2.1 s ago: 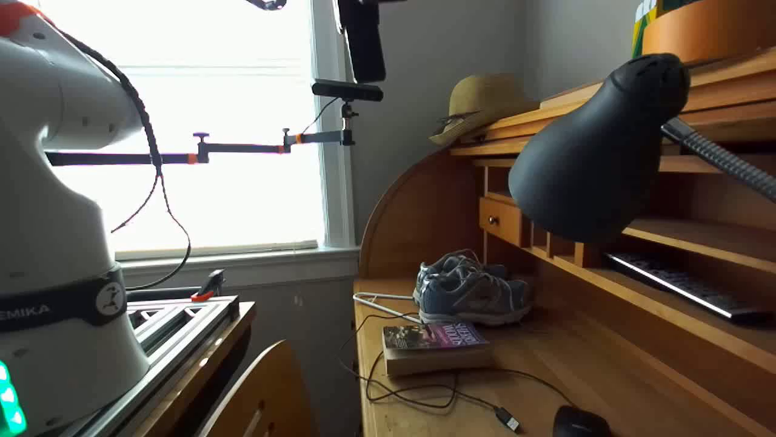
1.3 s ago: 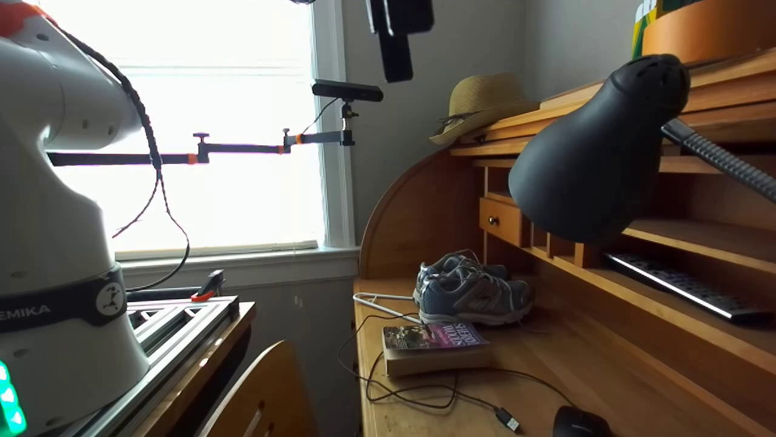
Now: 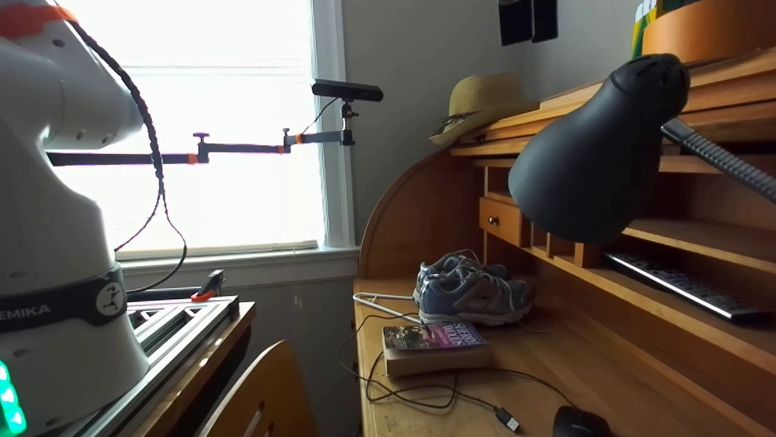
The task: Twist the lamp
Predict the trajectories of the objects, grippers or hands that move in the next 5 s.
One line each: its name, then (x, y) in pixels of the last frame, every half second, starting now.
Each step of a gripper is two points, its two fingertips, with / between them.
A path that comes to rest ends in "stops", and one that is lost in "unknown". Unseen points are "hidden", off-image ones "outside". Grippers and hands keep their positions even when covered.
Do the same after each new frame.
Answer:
black gooseneck desk lamp: (609, 154) (609, 154) (609, 154) (609, 154) (609, 154) (609, 154) (611, 154) (608, 155) (603, 153) (595, 157) (568, 168)
robot gripper: (515, 42)/(544, 39) (506, 51)/(571, 47) (510, 47)/(580, 44) (546, 63)/(621, 57) (581, 79)/(663, 71) (612, 95)/(695, 86) (618, 107)/(687, 102) (592, 86)/(674, 85) (601, 86)/(660, 85) (614, 82)/(650, 82) (601, 85)/(622, 83)

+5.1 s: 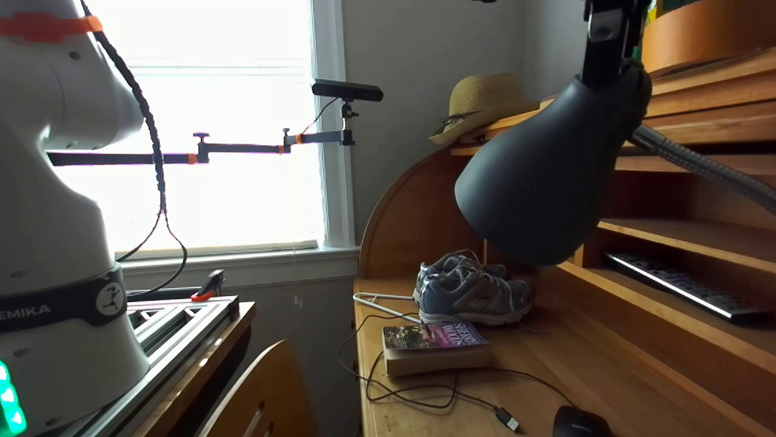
black gooseneck desk lamp: (564, 170) (557, 169) (570, 164) (588, 158) stops
robot gripper: (599, 85)/(618, 84) (600, 78)/(614, 77) (610, 59)/(621, 64) (621, 32)/(629, 48) outside outside outside outside (582, 2)/(612, 16) (623, 48)/(662, 46) (623, 73)/(668, 73)

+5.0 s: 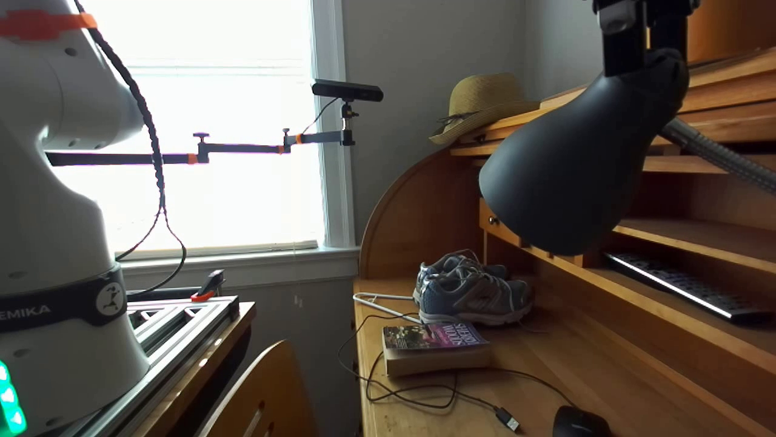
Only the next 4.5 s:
black gooseneck desk lamp: (592, 157) (589, 157) (583, 158) (550, 150) (528, 139) (523, 135) (509, 157) (496, 178) (507, 167) (510, 164)
robot gripper: (623, 73)/(668, 73) (615, 109)/(657, 102) (612, 112)/(646, 104) (590, 99)/(615, 93) (593, 77)/(607, 75) (617, 64)/(608, 64) (648, 41)/(588, 69) (668, 9)/(568, 64) (667, 0)/(572, 41) outside

